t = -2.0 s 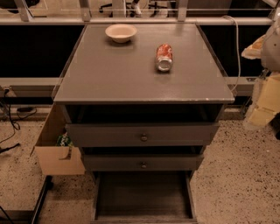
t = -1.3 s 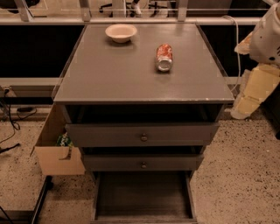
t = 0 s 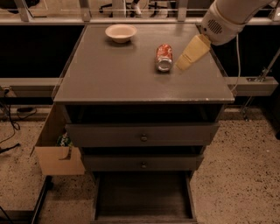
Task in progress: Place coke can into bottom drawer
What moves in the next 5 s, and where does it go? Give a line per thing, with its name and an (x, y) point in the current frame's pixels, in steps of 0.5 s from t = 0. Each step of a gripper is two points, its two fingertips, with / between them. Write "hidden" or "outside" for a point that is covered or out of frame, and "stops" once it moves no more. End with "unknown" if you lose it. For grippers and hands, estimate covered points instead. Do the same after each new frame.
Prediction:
robot gripper with yellow fingers: (178, 69)/(198, 27) (177, 67)/(199, 27) (176, 69)/(202, 31) (168, 68)/(214, 41) (157, 65)/(208, 44) (148, 60)/(198, 41) (142, 56)/(190, 39) (137, 57)/(185, 42) (137, 60)/(184, 46) (141, 61)/(187, 50) (144, 62)/(190, 53)

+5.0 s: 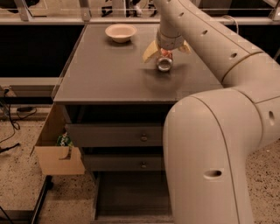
red coke can: (164, 58) (165, 58) (167, 57) (168, 56) (176, 52) (189, 47) (204, 49) (203, 55) (206, 52) (213, 55) (224, 69)
robot gripper with yellow fingers: (144, 62)/(190, 53) (150, 62)/(183, 56) (157, 62)/(178, 58) (157, 61)/(178, 57) (166, 58)/(185, 51) (180, 54)/(196, 43) (196, 58)/(208, 44) (196, 63)/(207, 48) (200, 62)/(210, 46) (208, 65)/(216, 48) (220, 81)/(227, 61)

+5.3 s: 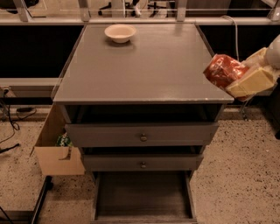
red coke can: (231, 78) (227, 104) (224, 109) (216, 129) (205, 153) (199, 162) (193, 169) (187, 175) (180, 179) (173, 182) (170, 184)
robot gripper with yellow fingers: (227, 91)/(234, 69) (225, 118)/(231, 93) (222, 123)/(227, 98) (214, 144)/(219, 119) (204, 168)/(208, 141) (199, 177)/(203, 150) (194, 184)/(196, 157) (189, 190)/(187, 163) (182, 193)/(179, 168) (175, 194)/(172, 172) (172, 194)/(169, 173)

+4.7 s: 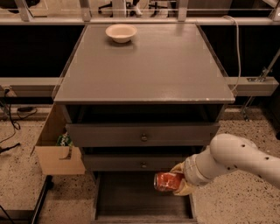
red coke can: (171, 182) (170, 184) (169, 188) (167, 194) (164, 199) (163, 199) (160, 198) (158, 199) (156, 200) (151, 201) (147, 202)
robot gripper with yellow fingers: (173, 193)/(170, 172) (172, 195)/(168, 174) (171, 198)/(168, 178) (170, 204)/(165, 184) (168, 209)/(163, 189) (167, 209)/(162, 189) (164, 207)/(159, 189) (162, 208)/(158, 190) (160, 209)/(156, 192) (156, 209)/(151, 193) (151, 209)/(147, 194)

